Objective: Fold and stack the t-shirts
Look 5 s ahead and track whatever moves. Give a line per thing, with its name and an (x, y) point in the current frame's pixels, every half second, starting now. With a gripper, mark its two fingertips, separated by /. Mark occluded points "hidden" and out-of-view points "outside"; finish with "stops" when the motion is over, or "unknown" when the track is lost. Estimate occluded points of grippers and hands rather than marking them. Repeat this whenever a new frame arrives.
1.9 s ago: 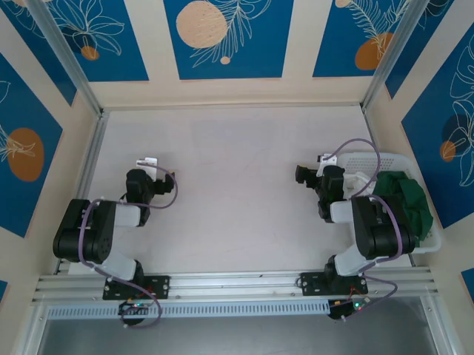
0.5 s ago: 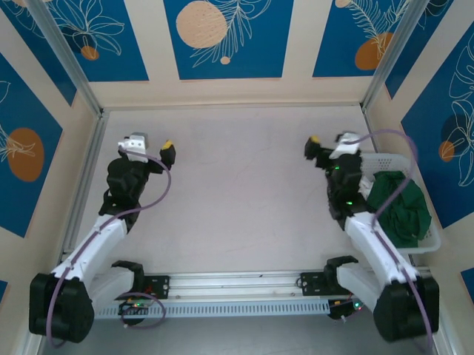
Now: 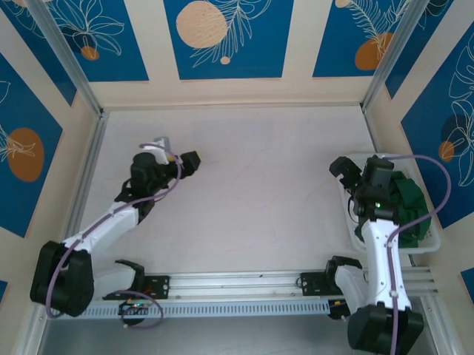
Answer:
green t-shirt: (397, 209) (397, 209) (395, 208) (369, 207) (315, 173) (256, 153) (256, 152) (256, 152) (256, 147) (239, 121) (173, 106)
white plastic laundry basket: (387, 203) (387, 203) (385, 201) (362, 199) (303, 173) (243, 154) stops
white t-shirt with black print: (373, 205) (373, 205) (372, 203) (350, 202) (296, 179) (244, 160) stops
robot's left gripper: (178, 157)/(197, 153) (205, 180)/(229, 181) (204, 180)/(228, 181) (199, 179)/(223, 179) (168, 181)/(194, 174) (141, 192)/(165, 177) (180, 168)/(205, 164) (236, 136)/(259, 139) (255, 142)/(255, 142) (246, 91)/(247, 91) (150, 66)/(150, 66)
robot's right gripper: (339, 164)/(359, 182) (318, 158)/(340, 171) (322, 161)/(341, 169) (325, 169)/(331, 171) (253, 160)/(256, 158) (200, 174)/(209, 163) (275, 147)/(294, 154) (289, 176)/(304, 187) (288, 181)/(301, 191) (288, 181)/(301, 191) (287, 162)/(296, 169)

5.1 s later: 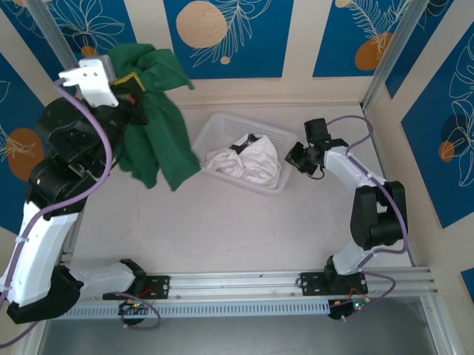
green t-shirt: (153, 116) (157, 168) (185, 188) (187, 189) (189, 189) (198, 188) (206, 187) (209, 186) (211, 186) (213, 186) (221, 182)
white plastic laundry basket: (244, 154) (258, 139) (338, 138) (347, 135) (357, 131) stops
white t-shirt with black print: (246, 160) (258, 148) (333, 143) (342, 140) (351, 137) stops
robot's left gripper: (133, 75)/(133, 75) (155, 142)/(155, 142) (192, 169)/(192, 169) (196, 170)/(197, 170) (205, 171)/(205, 171) (215, 154)/(239, 154) (178, 199)/(201, 193) (189, 210)/(199, 207) (195, 199)/(195, 199) (192, 195)/(192, 195) (183, 162)/(183, 162)
robot's right gripper: (289, 161)/(294, 164) (301, 157)/(302, 160) (351, 170)/(352, 173) (361, 164)/(361, 167) (363, 144)/(368, 166) (305, 134)/(322, 150) (255, 180)/(272, 188) (261, 175)/(277, 185) (274, 163)/(285, 170) (277, 166)/(279, 167) (281, 143)/(281, 143)

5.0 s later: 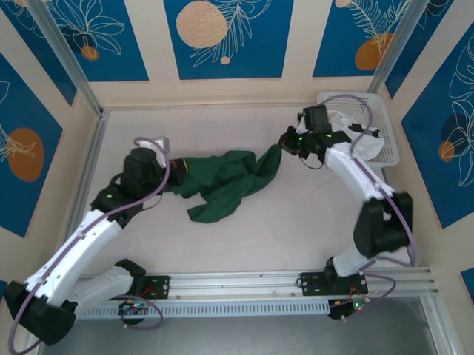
green t-shirt: (221, 182) (213, 155) (194, 163) (212, 173) (228, 180) (232, 177) (232, 177) (230, 177) (226, 175) (221, 173) (221, 172)
robot's left gripper: (183, 164)/(183, 164) (132, 109)/(132, 109) (84, 92)/(84, 92) (110, 68)/(110, 68) (161, 76)/(172, 72) (144, 127)/(164, 116) (165, 175)/(178, 165) (170, 165)/(171, 164) (151, 151)/(151, 151) (126, 153)/(138, 145) (134, 161)/(153, 148)
robot's right gripper: (281, 144)/(281, 144) (315, 109)/(315, 109) (338, 108)/(338, 108) (343, 95)/(343, 95) (294, 99)/(295, 99) (291, 110)/(308, 118) (283, 182)/(296, 191) (280, 192)/(292, 200) (288, 196)/(297, 206) (291, 192)/(301, 205) (288, 181)/(299, 192)

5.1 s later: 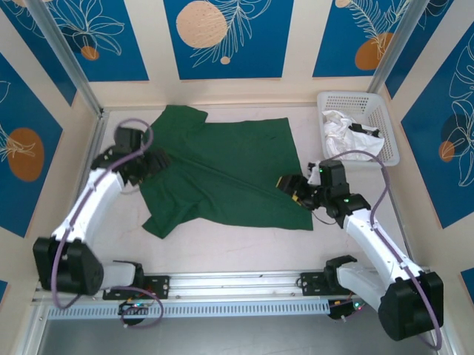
robot's left gripper: (144, 174)/(164, 163) (158, 236)/(178, 231) (166, 234)/(170, 233) (163, 202)/(163, 202) (150, 186)/(163, 178) (155, 207)/(168, 199) (173, 221)/(182, 213) (177, 218)/(177, 218) (178, 218)/(178, 218) (178, 245)/(179, 244) (174, 202)/(190, 195)
robot's right gripper: (279, 184)/(291, 194) (248, 203)/(260, 205) (245, 203)/(257, 205) (253, 203)/(262, 206) (252, 204)/(261, 207) (251, 203)/(261, 206) (256, 201)/(265, 205) (287, 193)/(296, 200) (301, 202)/(309, 211) (304, 209)/(312, 218) (295, 192)/(304, 200)

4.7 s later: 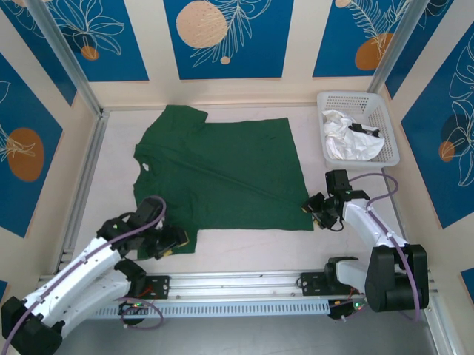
robot's left gripper: (173, 249)/(185, 242) (176, 180)/(187, 173) (170, 146)/(179, 141) (177, 134)/(185, 131) (178, 128)/(195, 120) (163, 142)/(188, 135) (145, 234)/(164, 226) (140, 251)/(152, 243) (141, 252)/(147, 246) (145, 250)/(152, 245) (149, 246)/(149, 246)
robot's right gripper: (306, 210)/(315, 219) (278, 162)/(286, 168) (266, 133)/(272, 136) (277, 131)/(283, 135) (279, 117)/(290, 124) (285, 138)/(300, 148) (304, 218)/(317, 229) (308, 214)/(319, 226) (310, 212)/(320, 225) (307, 209)/(317, 221) (314, 210)/(323, 222)

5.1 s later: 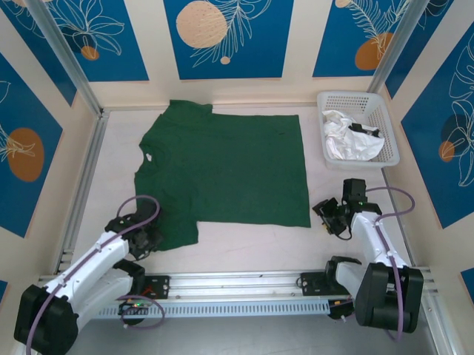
green t-shirt: (218, 173) (218, 173) (218, 173) (219, 171) (220, 164) (221, 157) stops
robot's left gripper: (150, 245)/(150, 245) (154, 245)/(154, 245) (154, 249)/(154, 249) (155, 249)/(155, 249) (166, 211)/(166, 211) (168, 163)/(168, 163) (162, 149)/(168, 146) (147, 161)/(161, 153) (163, 190)/(174, 184) (144, 193)/(157, 186) (137, 195)/(151, 186)
robot's right gripper: (316, 212)/(323, 222) (306, 221)/(313, 229) (309, 227)/(310, 228) (310, 224)/(310, 224) (311, 195)/(311, 195) (306, 170)/(306, 170) (307, 166)/(313, 171) (298, 169)/(306, 177) (290, 187)/(299, 195) (298, 187)/(308, 198) (307, 192)/(320, 206)

